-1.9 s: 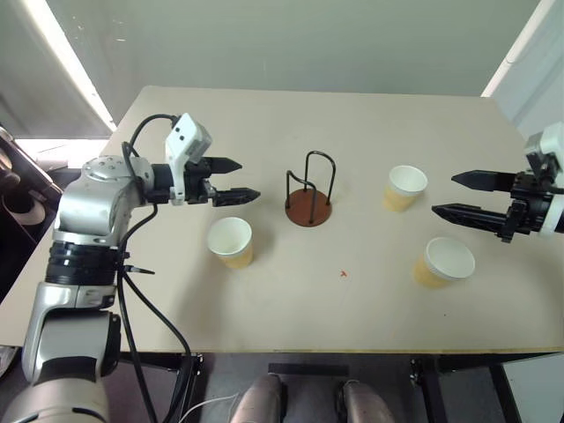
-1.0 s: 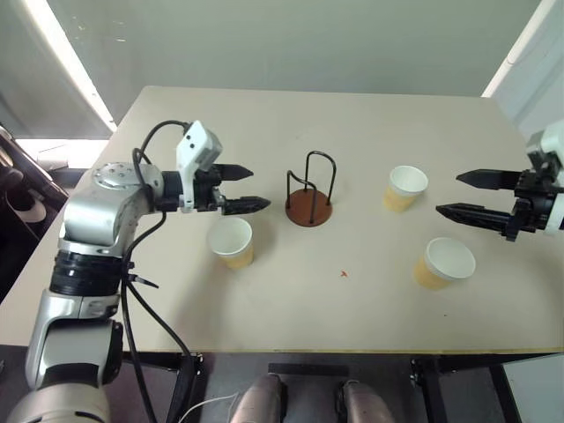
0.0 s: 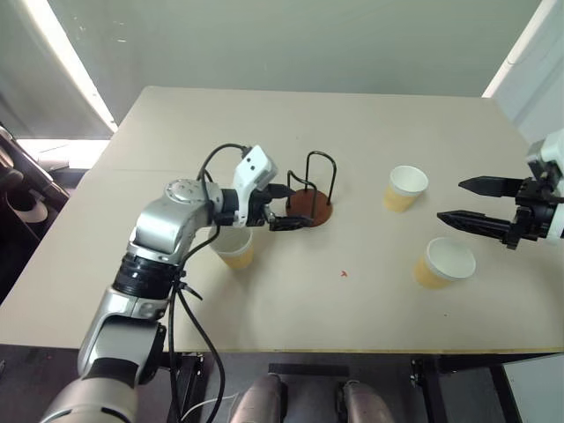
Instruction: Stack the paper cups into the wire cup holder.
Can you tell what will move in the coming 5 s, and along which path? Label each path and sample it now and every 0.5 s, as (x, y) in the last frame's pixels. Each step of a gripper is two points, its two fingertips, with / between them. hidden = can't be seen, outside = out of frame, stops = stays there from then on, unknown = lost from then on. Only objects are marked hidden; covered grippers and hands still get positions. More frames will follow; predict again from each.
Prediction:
wire cup holder with wooden base: (309, 192) (310, 192) (311, 193) (314, 197) (326, 223) (335, 238) (336, 245) stops
left gripper: (296, 192)/(315, 221) (305, 194)/(317, 213) (313, 196)/(319, 205) (318, 201)/(320, 205) (326, 226)/(328, 230) (335, 240)/(334, 251) (339, 246)/(333, 273) (324, 221)/(315, 257) (303, 189)/(299, 229) (286, 174)/(287, 215) (272, 173)/(275, 214)
right gripper: (458, 184)/(436, 215) (460, 185)/(438, 215) (462, 186)/(439, 215) (457, 189)/(436, 221) (445, 203)/(430, 241) (440, 209)/(427, 249) (440, 209)/(426, 249) (439, 206)/(426, 246) (435, 188)/(421, 228) (427, 172)/(415, 211) (413, 178)/(407, 215)

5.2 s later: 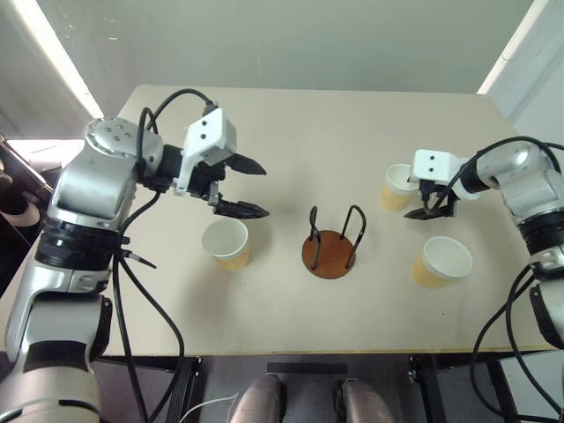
yellow and white paper cup: (405, 188) (405, 182) (391, 147) (345, 171) (342, 199) (332, 238) stops
yellow and white paper cup: (230, 242) (230, 242) (230, 242) (230, 242) (230, 242) (230, 242) (230, 242) (230, 242) (233, 238) (246, 218) (259, 198)
left gripper: (267, 173)/(270, 213) (266, 174)/(269, 214) (267, 175)/(270, 216) (271, 175)/(273, 217) (270, 175)/(272, 216) (266, 178)/(267, 220) (247, 202)/(243, 247) (226, 219)/(217, 266) (229, 227)/(220, 270) (246, 215)/(242, 243) (263, 204)/(265, 216)
right gripper: (408, 180)/(404, 216) (402, 182)/(397, 200) (399, 146)/(393, 158) (356, 171)/(351, 184) (352, 193)/(350, 208) (346, 195)/(350, 226) (358, 171)/(359, 219) (376, 181)/(381, 226) (380, 182)/(384, 227) (381, 189)/(386, 235) (382, 195)/(387, 243)

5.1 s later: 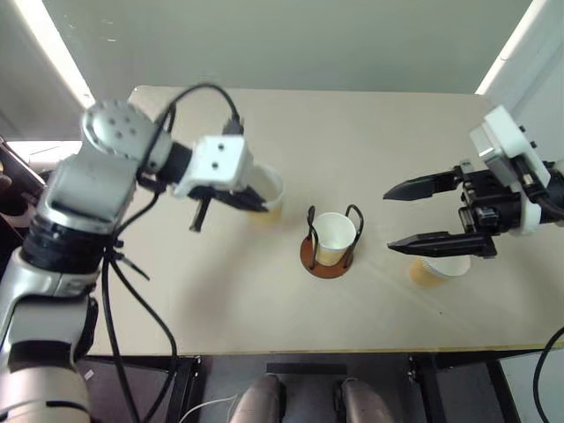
yellow and white paper cup: (262, 194) (302, 158) (331, 175) (343, 198) (342, 212) (343, 223) (338, 233) stops
yellow and white paper cup: (443, 263) (443, 263) (443, 263) (443, 263) (443, 263) (443, 263) (443, 263) (443, 263) (443, 263) (434, 238) (412, 177)
left gripper: (266, 202)/(270, 211) (303, 160)/(308, 172) (331, 176)/(334, 188) (342, 200)/(344, 212) (342, 215)/(342, 227) (352, 210)/(342, 236) (346, 182)/(327, 231) (320, 160)/(310, 210) (307, 159)/(300, 208) (293, 166)/(288, 214) (266, 183)/(262, 228)
right gripper: (382, 197)/(387, 245) (392, 205)/(396, 254) (401, 211)/(402, 257) (407, 215)/(406, 260) (408, 216)/(407, 260) (407, 221)/(406, 266) (412, 236)/(410, 280) (429, 253)/(426, 295) (440, 260)/(436, 292) (432, 245)/(426, 262) (419, 189)/(408, 202)

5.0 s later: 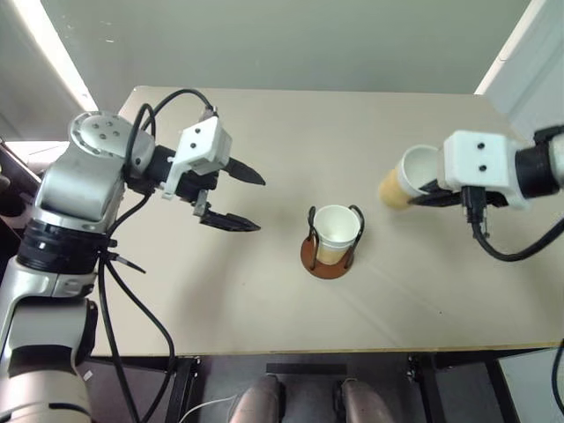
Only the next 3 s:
yellow and white paper cup: (412, 177) (362, 183) (351, 194) (344, 211) (337, 226) stops
left gripper: (266, 183)/(262, 228) (268, 183)/(263, 228) (271, 183)/(266, 228) (272, 181)/(267, 226) (273, 176)/(268, 221) (269, 165)/(270, 210) (264, 160)/(271, 204)
right gripper: (419, 189)/(408, 202) (369, 195)/(364, 207) (358, 207)/(355, 218) (348, 208)/(357, 236) (344, 197)/(359, 242) (374, 156)/(363, 202) (407, 160)/(384, 193)

